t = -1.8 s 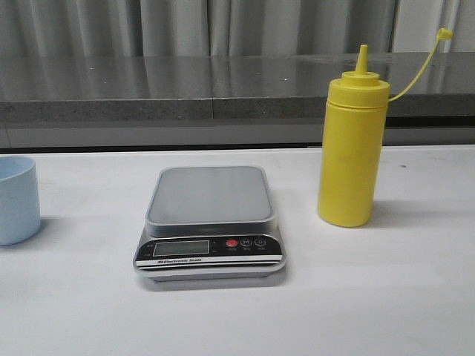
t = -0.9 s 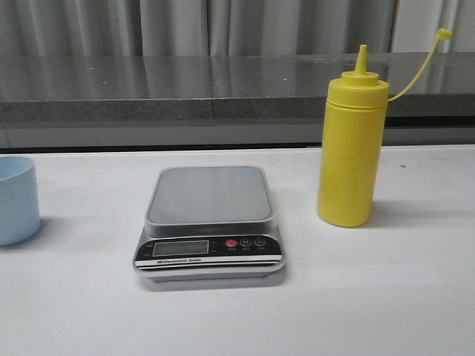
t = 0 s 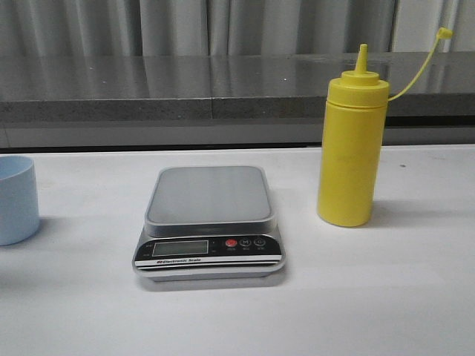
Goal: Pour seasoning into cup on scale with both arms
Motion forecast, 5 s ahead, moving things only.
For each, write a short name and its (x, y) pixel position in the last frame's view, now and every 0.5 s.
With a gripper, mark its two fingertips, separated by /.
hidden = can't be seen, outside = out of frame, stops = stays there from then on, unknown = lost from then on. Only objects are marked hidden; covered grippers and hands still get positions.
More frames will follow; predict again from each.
light blue cup: (7, 200) (7, 200) (7, 200) (8, 199) (9, 199) (12, 197) (53, 111) (138, 98) (197, 139) (208, 157) (208, 159)
robot's left gripper: outside outside outside outside outside outside (1, 94)/(4, 94) (108, 64)/(110, 64) (181, 122)/(183, 122) (185, 140)/(188, 140) (174, 144)/(198, 146)

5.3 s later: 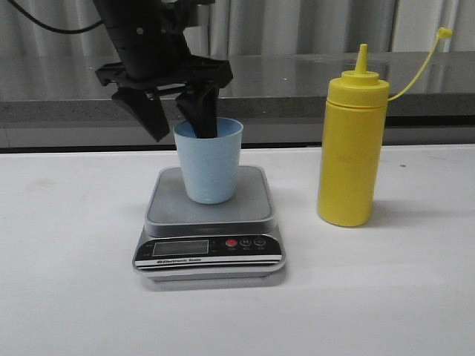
robot's left gripper: (167, 132)/(205, 134) (132, 46)/(173, 44) outside outside stops
robot's right gripper: outside outside outside outside outside outside outside outside outside outside (462, 66)/(474, 66)

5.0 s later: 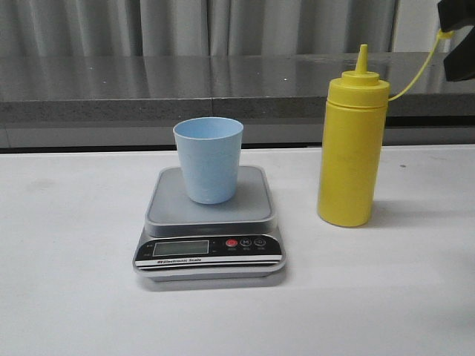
yellow squeeze bottle: (353, 145) (353, 145) (353, 145) (353, 145) (353, 144) (353, 144) (353, 141) (355, 137) (348, 110) stops
robot's right gripper: (462, 66)/(474, 66) (435, 105)/outside (388, 125)/(444, 113) (367, 143)/(419, 132) (349, 153)/(398, 143) (333, 148)/(379, 138) (334, 144)/(371, 137) (332, 141)/(368, 131) (330, 122)/(359, 95) (331, 129)/(349, 94) (341, 128)/(351, 90)

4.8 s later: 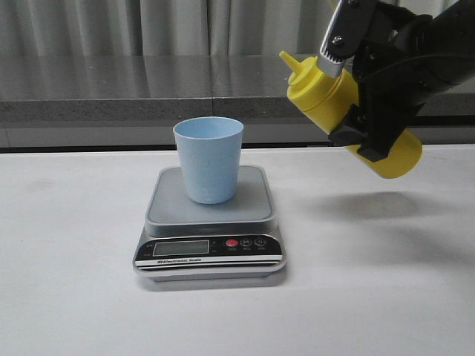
yellow squeeze bottle: (352, 116) (335, 102) (319, 88) (312, 80) (311, 77) (306, 87) (312, 77) (327, 72) (339, 99) (333, 123) (327, 142)
robot's right gripper: (340, 134)/(352, 97) (333, 107)/(336, 67) (313, 102)/(304, 60) (315, 95)/(295, 55) (312, 93)/(292, 53) (300, 101)/(300, 59) (283, 74)/(311, 49) (311, 77)/(348, 68) (317, 99)/(355, 89) (307, 132)/(342, 122) (305, 144)/(340, 134)

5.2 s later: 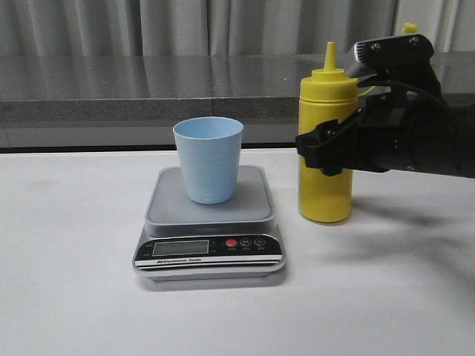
robot's right gripper: (305, 144)/(340, 134) (300, 145)/(344, 133) (317, 148)/(363, 135) (382, 107)/(440, 99) outside outside outside stops

